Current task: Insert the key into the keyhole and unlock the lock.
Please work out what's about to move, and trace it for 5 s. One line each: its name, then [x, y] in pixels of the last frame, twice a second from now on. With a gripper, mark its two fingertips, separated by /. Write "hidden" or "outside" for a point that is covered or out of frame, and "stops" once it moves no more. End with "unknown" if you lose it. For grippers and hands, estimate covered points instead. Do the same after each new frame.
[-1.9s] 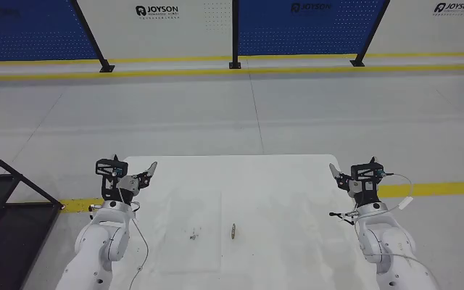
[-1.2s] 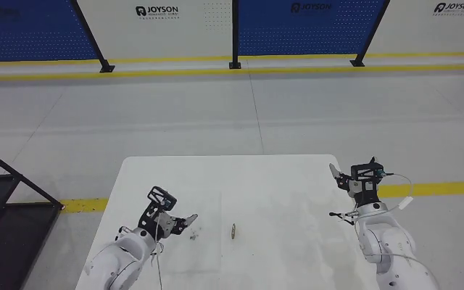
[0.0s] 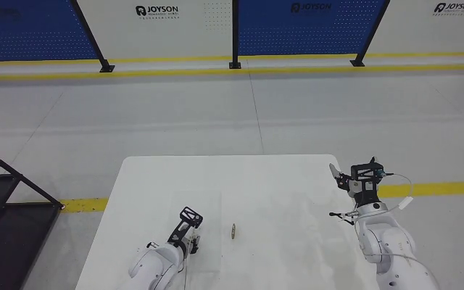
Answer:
small silver key: [194, 237] hidden hidden hidden [194, 206] [189, 203] [185, 202] [185, 202] [185, 202] [185, 202] [190, 202]
brass padlock: [233, 231] [233, 231] [233, 231] [233, 231] [233, 231] [233, 231] [233, 231] [233, 231] [233, 231] [233, 231] [238, 220]
robot's left gripper: [185, 228]/[201, 239] [188, 229]/[197, 235] [190, 232]/[192, 233] [191, 229]/[192, 229] [196, 209]/[196, 209] [181, 200]/[181, 201] stops
robot's right gripper: [328, 166]/[374, 161] [328, 166]/[374, 161] [328, 166]/[374, 161] [328, 166]/[374, 161] [328, 166]/[374, 161] [283, 211]/[323, 195] [228, 255]/[260, 227] [224, 247]/[253, 226] [226, 235]/[237, 228] [228, 232]/[236, 228] [237, 210]/[237, 209]

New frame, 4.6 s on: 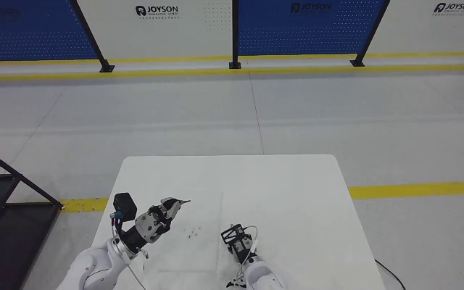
small silver key: [185, 202] [192, 202] [198, 202] [203, 202] [208, 203] [214, 205] [221, 206] stops
brass padlock: [233, 231] [239, 217] [245, 203] [246, 197] [245, 198] [243, 200] [241, 202] [240, 202] stops
robot's left gripper: [181, 200]/[181, 201] [182, 196]/[182, 196] [191, 199]/[191, 200] [195, 200]/[195, 201] [199, 203]/[199, 204] [211, 207]/[211, 207] [216, 206]/[216, 206] stops
robot's right gripper: [231, 231]/[233, 229] [240, 203]/[241, 203] [245, 196]/[245, 196] [245, 197]/[245, 197] [247, 191]/[247, 190] [244, 196]/[244, 195] [240, 201]/[240, 200] [237, 201]/[237, 201] [236, 202]/[236, 201] stops

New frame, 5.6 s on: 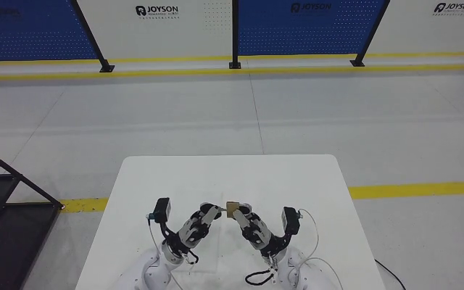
robot's left gripper: [217, 206]/[217, 206] [220, 209]/[220, 209] [221, 211]/[221, 211] [213, 200]/[214, 225] [215, 209]/[216, 222] [218, 211]/[219, 221] [219, 215]/[219, 218] stops

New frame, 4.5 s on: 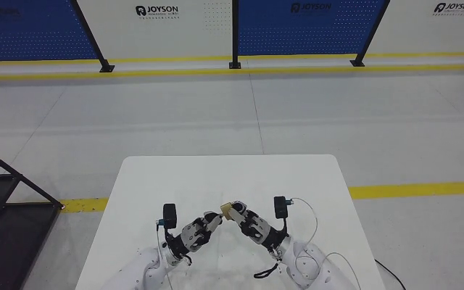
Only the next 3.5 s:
small silver key: [223, 214] [223, 214] [223, 213] [223, 213] [223, 213] [215, 222] [201, 238] [203, 233]
brass padlock: [231, 210] [231, 209] [232, 208] [232, 208] [232, 208] [220, 217] [203, 232] [204, 228]
robot's left gripper: [221, 215]/[222, 216] [221, 215]/[221, 215] [223, 214]/[223, 214] [223, 214]/[224, 214] [217, 208]/[226, 220] [173, 196]/[194, 232] [151, 201]/[174, 234] [151, 201]/[174, 234]
robot's right gripper: [228, 210]/[229, 210] [228, 209]/[228, 209] [228, 210]/[228, 209] [228, 210]/[228, 209] [231, 206]/[232, 205] [216, 218]/[216, 218] [198, 237]/[198, 236] [193, 239]/[206, 226]

